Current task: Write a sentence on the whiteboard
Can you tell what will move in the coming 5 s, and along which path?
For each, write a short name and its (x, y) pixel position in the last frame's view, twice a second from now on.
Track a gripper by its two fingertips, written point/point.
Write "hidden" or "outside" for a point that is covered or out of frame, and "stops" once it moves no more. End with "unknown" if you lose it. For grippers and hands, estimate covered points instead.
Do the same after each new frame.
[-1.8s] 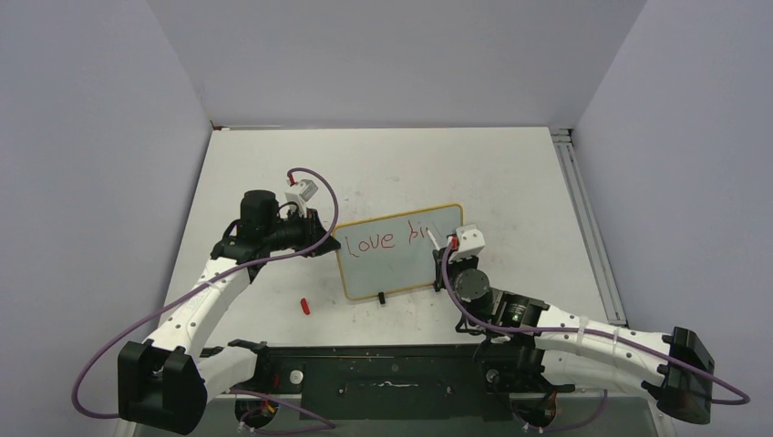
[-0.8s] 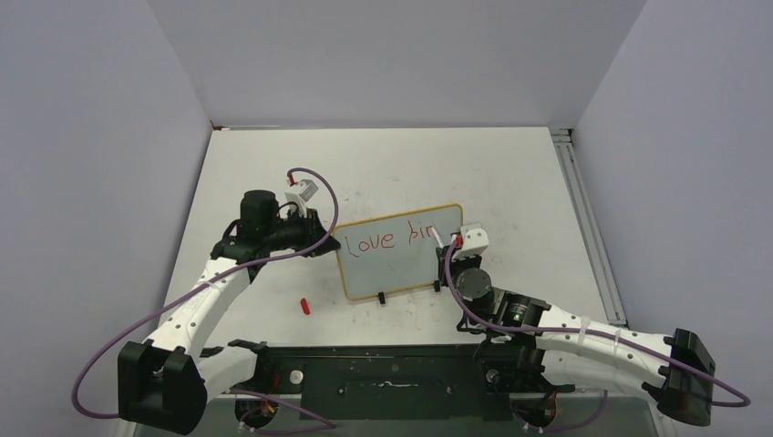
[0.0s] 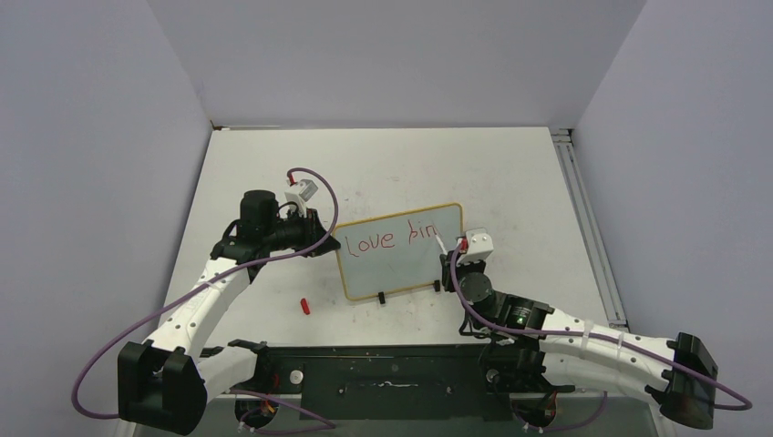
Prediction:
white marker with red tip: (444, 251) (448, 252) (448, 248) (447, 243) (446, 246) (446, 249) (447, 247) (447, 239) (449, 231) (449, 234) (448, 238)
robot's right gripper: (443, 255)/(449, 254) (447, 256)/(452, 254) (446, 251)/(452, 249) (447, 247)/(452, 246) (444, 248)/(449, 247) (445, 252)/(450, 251) (446, 252)/(451, 251) (446, 243)/(452, 242) (447, 235)/(453, 233) (446, 236)/(451, 235) (447, 243)/(452, 242)

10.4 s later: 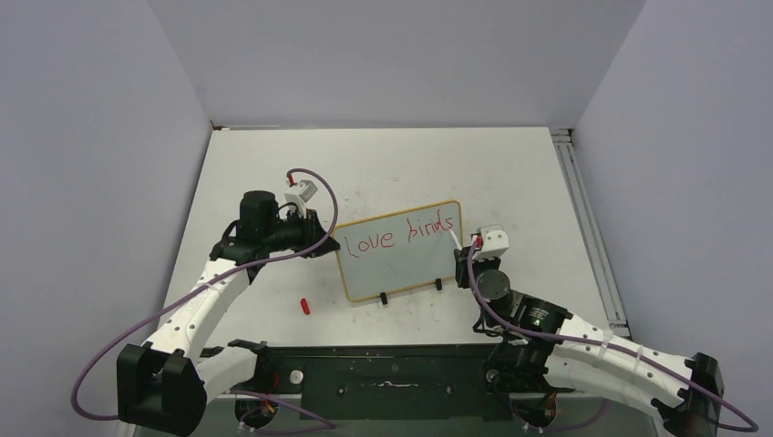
white marker with red tip: (459, 247) (453, 249) (432, 261) (406, 275) (388, 284) (386, 286) (386, 288) (388, 291) stops
robot's right gripper: (457, 250)/(462, 249) (451, 255)/(457, 253) (433, 263)/(439, 261) (399, 282)/(403, 279) (384, 289)/(389, 286) (384, 291)/(388, 288) (385, 292)/(389, 289) (386, 294)/(391, 291) (389, 295)/(394, 292) stops

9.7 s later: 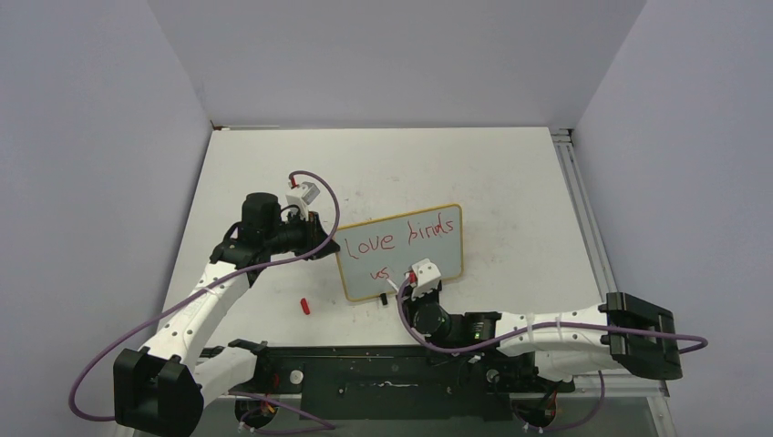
white marker with red tip: (400, 292) (402, 288) (407, 284) (414, 281) (417, 280) (414, 282) (413, 284) (415, 285) (418, 282) stops
robot's right gripper: (399, 295)/(403, 292) (396, 294)/(401, 291) (406, 288)/(411, 286) (414, 284)/(419, 282) (416, 283)/(421, 281) (413, 285)/(417, 283) (412, 287)/(417, 285) (414, 288)/(419, 286) (417, 284)/(422, 282) stops

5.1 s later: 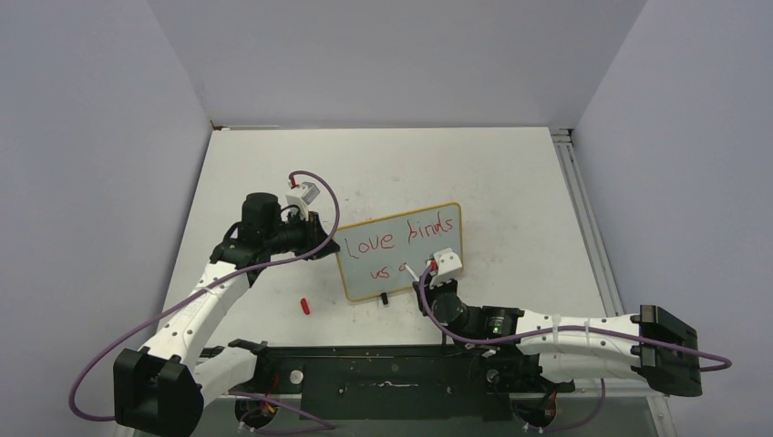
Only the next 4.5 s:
white marker with red tip: (418, 279) (419, 285) (421, 280) (422, 271) (422, 268) (422, 275) (422, 283) (427, 283) (427, 270) (425, 265)
robot's right gripper: (415, 283)/(420, 281) (418, 287)/(423, 285) (423, 286)/(428, 284) (420, 274)/(425, 272) (421, 270)/(426, 268) (419, 276)/(424, 274) (420, 287)/(425, 285) (425, 287)/(430, 285) (426, 272)/(431, 270) (424, 267)/(429, 265)

